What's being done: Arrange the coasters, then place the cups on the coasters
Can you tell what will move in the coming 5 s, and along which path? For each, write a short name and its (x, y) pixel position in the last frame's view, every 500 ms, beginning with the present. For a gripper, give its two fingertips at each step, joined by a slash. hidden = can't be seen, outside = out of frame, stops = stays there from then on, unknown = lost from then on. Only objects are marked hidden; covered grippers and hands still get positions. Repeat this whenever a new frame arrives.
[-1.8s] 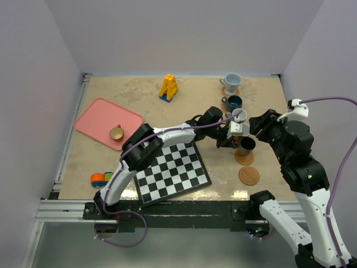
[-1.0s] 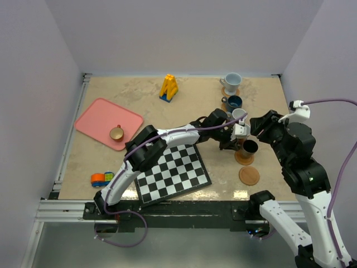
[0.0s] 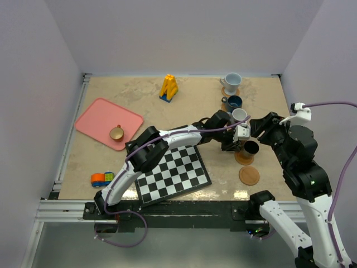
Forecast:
small red cup with beige interior: (117, 133) (117, 133) (117, 133) (117, 133) (117, 133) (117, 133) (118, 132) (119, 126) (152, 111) (184, 121) (199, 125)
robot's left gripper: (240, 148)/(240, 151) (238, 146)/(238, 157) (230, 125)/(231, 138) (150, 107)/(160, 114) (108, 117)/(122, 119) (107, 129)/(118, 129) (113, 132)/(115, 132) (115, 129)/(115, 129) (145, 104)/(145, 104) (184, 123)/(184, 123) (194, 125)/(194, 125)
robot's right gripper: (251, 119)/(263, 122) (251, 119)/(264, 123) (251, 118)/(265, 120) (249, 113)/(264, 114) (244, 113)/(259, 113) (241, 113)/(256, 113) (241, 114)/(256, 114) (242, 114)/(255, 114) (226, 117)/(234, 117) (211, 122)/(219, 121) (205, 125)/(213, 125)

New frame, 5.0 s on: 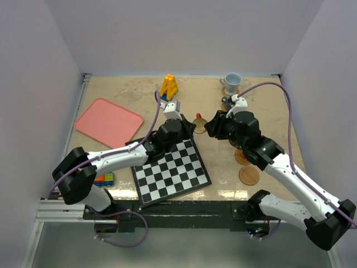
small red cup with beige interior: (199, 125) (201, 128) (200, 130) (197, 131) (189, 142) (187, 150) (186, 152) (186, 156) (184, 156) (182, 147) (188, 143)
robot's left gripper: (194, 125)/(194, 125) (198, 127)/(198, 127) (197, 129)/(198, 129) (180, 136)/(195, 140) (174, 132)/(184, 147) (173, 139)/(177, 155) (177, 146)/(178, 160) (178, 153)/(178, 154) (176, 154)/(176, 155) (173, 148)/(173, 149) (170, 135)/(176, 151)
robot's right gripper: (205, 125)/(213, 125) (206, 127)/(212, 127) (209, 128)/(209, 128) (203, 128)/(203, 128) (192, 137)/(192, 137) (187, 145)/(187, 145) (186, 147)/(186, 147) (186, 150)/(186, 150) (185, 150)/(189, 142) (184, 145)/(185, 143) (195, 138)/(196, 138)

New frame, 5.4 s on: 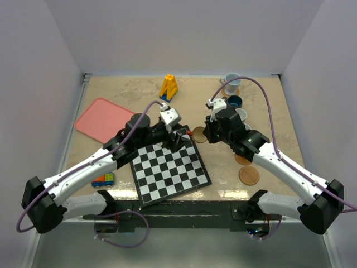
small red cup with beige interior: (199, 135) (200, 135) (200, 135) (200, 136) (199, 137) (200, 144) (226, 165) (246, 170) (251, 172) (251, 174) (251, 176)
robot's left gripper: (181, 126)/(190, 140) (189, 123)/(199, 134) (196, 124)/(201, 129) (200, 129)/(202, 131) (199, 131)/(200, 132) (197, 136)/(197, 137) (228, 162)/(229, 162) (245, 164)/(245, 165) (250, 166)/(251, 167) (250, 168)/(251, 169) (250, 170)/(250, 171)
robot's right gripper: (205, 132)/(205, 132) (205, 132)/(206, 132) (205, 132)/(205, 132) (206, 133)/(207, 133) (203, 131)/(211, 129) (223, 116)/(244, 117) (237, 106)/(259, 108) (240, 105)/(260, 107) (243, 103)/(264, 106) stops

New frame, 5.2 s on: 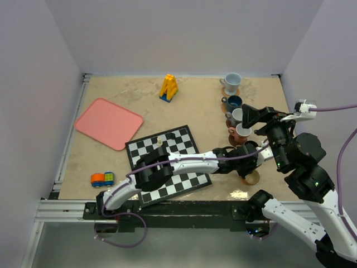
robot's left gripper: (251, 171)/(251, 171) (254, 169)/(254, 169) (252, 167)/(253, 168) (252, 167)/(252, 167) (252, 166)/(252, 167) (251, 166)/(252, 167) (250, 166)/(251, 167) (249, 163)/(253, 170) (251, 153)/(257, 164) (222, 128)/(232, 138) (148, 95)/(164, 98)
robot's right gripper: (242, 103)/(264, 106) (242, 103)/(263, 106) (241, 104)/(262, 106) (241, 104)/(262, 106) (240, 104)/(261, 107) (239, 105)/(260, 107) (239, 105)/(260, 107) (239, 105)/(260, 107) (240, 103)/(262, 105) (230, 96)/(254, 97) (257, 85)/(278, 90)

